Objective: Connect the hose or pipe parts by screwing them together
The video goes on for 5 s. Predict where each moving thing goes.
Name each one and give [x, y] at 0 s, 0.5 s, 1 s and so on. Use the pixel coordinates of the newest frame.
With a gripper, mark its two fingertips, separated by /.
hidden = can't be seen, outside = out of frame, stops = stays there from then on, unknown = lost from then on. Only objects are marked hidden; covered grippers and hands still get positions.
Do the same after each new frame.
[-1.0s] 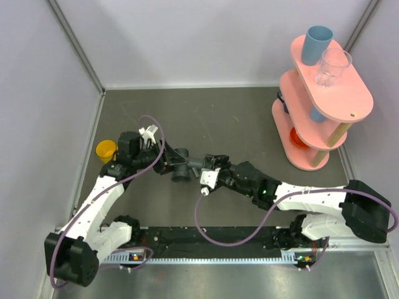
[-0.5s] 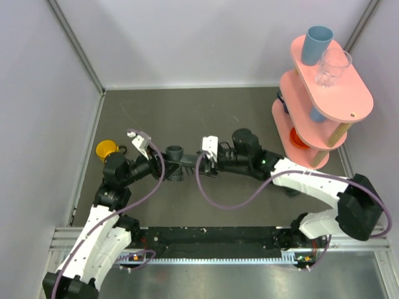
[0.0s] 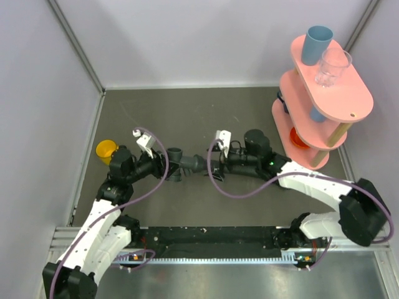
grey T-shaped pipe fitting: [178, 164] [182, 164] [183, 166] [181, 165] [179, 165] [174, 163] [174, 160] [174, 155] stops
grey corrugated hose: [245, 172] [250, 178] [251, 181] [248, 176] [247, 179] [242, 181] [239, 181] stops
robot's left gripper: [173, 159]/[180, 163] [178, 164]/[185, 160] [180, 167]/[186, 162] [176, 161]/[182, 165] [168, 157]/[182, 165] [143, 151]/[163, 153] [145, 160]/[164, 160] [138, 159]/[158, 159] [145, 157]/[164, 162] stops
robot's right gripper: [202, 173]/[207, 150] [201, 177]/[206, 152] [200, 177]/[204, 157] [198, 175]/[199, 160] [197, 176]/[198, 162] [188, 173]/[191, 161] [187, 170]/[191, 160] [188, 161]/[199, 145] [218, 152]/[237, 140] [229, 161]/[249, 152] [230, 159]/[250, 151]

